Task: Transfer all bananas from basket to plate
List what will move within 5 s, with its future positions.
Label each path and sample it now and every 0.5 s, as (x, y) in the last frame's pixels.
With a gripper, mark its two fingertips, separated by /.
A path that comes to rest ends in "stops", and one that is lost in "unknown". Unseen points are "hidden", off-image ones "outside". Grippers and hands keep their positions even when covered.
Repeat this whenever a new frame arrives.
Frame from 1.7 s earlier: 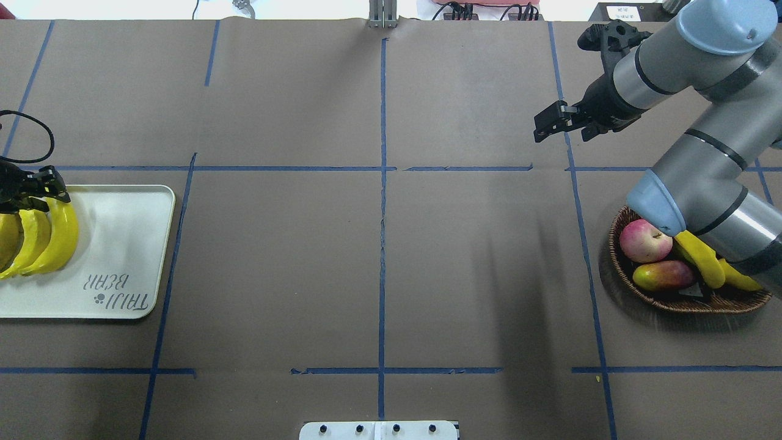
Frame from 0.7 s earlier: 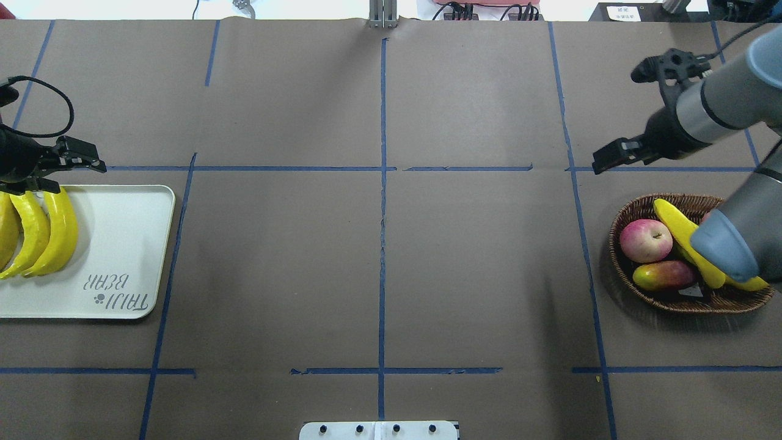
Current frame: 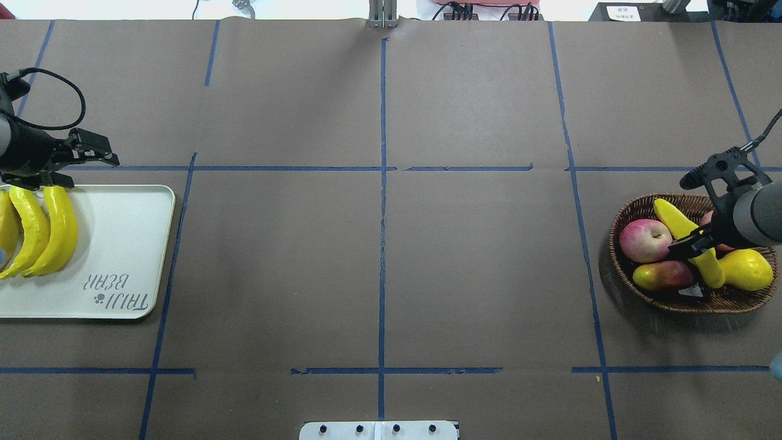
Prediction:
yellow banana: (690, 241) (690, 241) (690, 241) (690, 241) (690, 241) (690, 240) (689, 238) (694, 228) (705, 210) (654, 173) (546, 150)
robot's left gripper: (73, 182)/(115, 162) (75, 182)/(116, 162) (74, 182)/(116, 162) (74, 182)/(116, 162) (74, 182)/(116, 162) (74, 182)/(116, 162) (74, 183)/(116, 162) (74, 183)/(116, 163) (77, 180)/(119, 160) (106, 167)/(145, 145) (155, 152)/(190, 126)
robot's right gripper: (673, 240)/(719, 215) (690, 272)/(733, 244) (698, 281)/(735, 256) (702, 281)/(733, 259) (702, 280)/(729, 259) (706, 278)/(726, 261) (707, 277)/(723, 261) (711, 271)/(725, 257) (720, 250)/(736, 237) (658, 214)/(675, 203) (547, 185)/(564, 179)

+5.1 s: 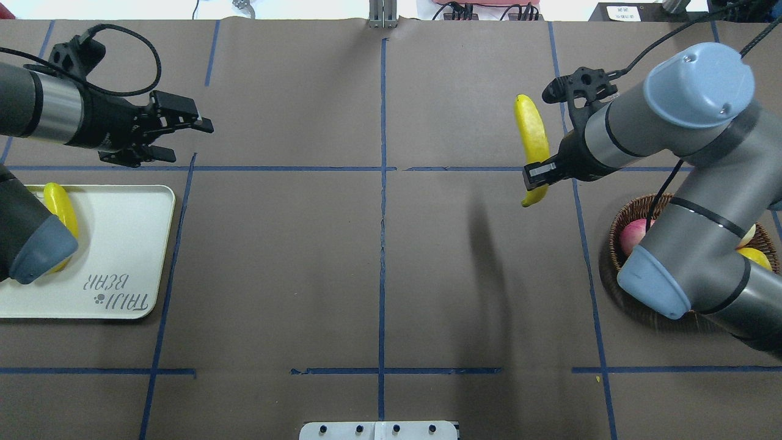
yellow banana: (534, 148) (480, 154) (427, 163) (396, 173) (382, 179) (379, 181) (380, 182) (381, 184) (379, 187) (353, 186) (253, 177)
robot's left gripper: (163, 153)/(198, 126) (232, 155)/(266, 126) (285, 151)/(321, 119) (335, 161)/(372, 130) (354, 165)/(392, 134) (362, 167)/(397, 138) (371, 164)/(398, 141) (378, 159)/(392, 145) (375, 159)/(388, 147) (348, 159)/(359, 148) (264, 154)/(275, 144)
robot's right gripper: (536, 185)/(554, 180) (469, 193)/(485, 190) (407, 203)/(424, 203) (373, 217)/(391, 216) (363, 220)/(381, 218) (362, 220)/(380, 219) (362, 220)/(380, 219) (361, 219)/(379, 218) (363, 211)/(397, 209) (406, 180)/(452, 183) (472, 153)/(519, 154)

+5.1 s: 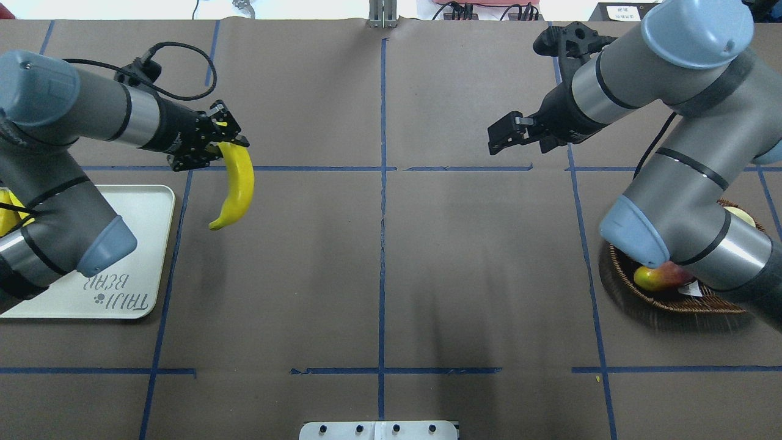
yellow banana: (238, 176) (130, 210) (83, 230) (78, 235) (78, 231) (87, 230) stops
robot's left gripper: (253, 155)/(263, 144) (151, 175)/(163, 166) (74, 212)/(88, 205) (76, 212)/(90, 204) (75, 207)/(88, 199) (59, 207)/(92, 186) outside/(43, 160) outside outside outside outside
robot's right gripper: (481, 151)/(528, 151) (569, 146)/(614, 135) (611, 154)/(654, 139) (613, 155)/(656, 139) (613, 155)/(655, 139) (618, 149)/(661, 134) (668, 140)/(710, 125) (741, 140)/(781, 120) outside outside outside

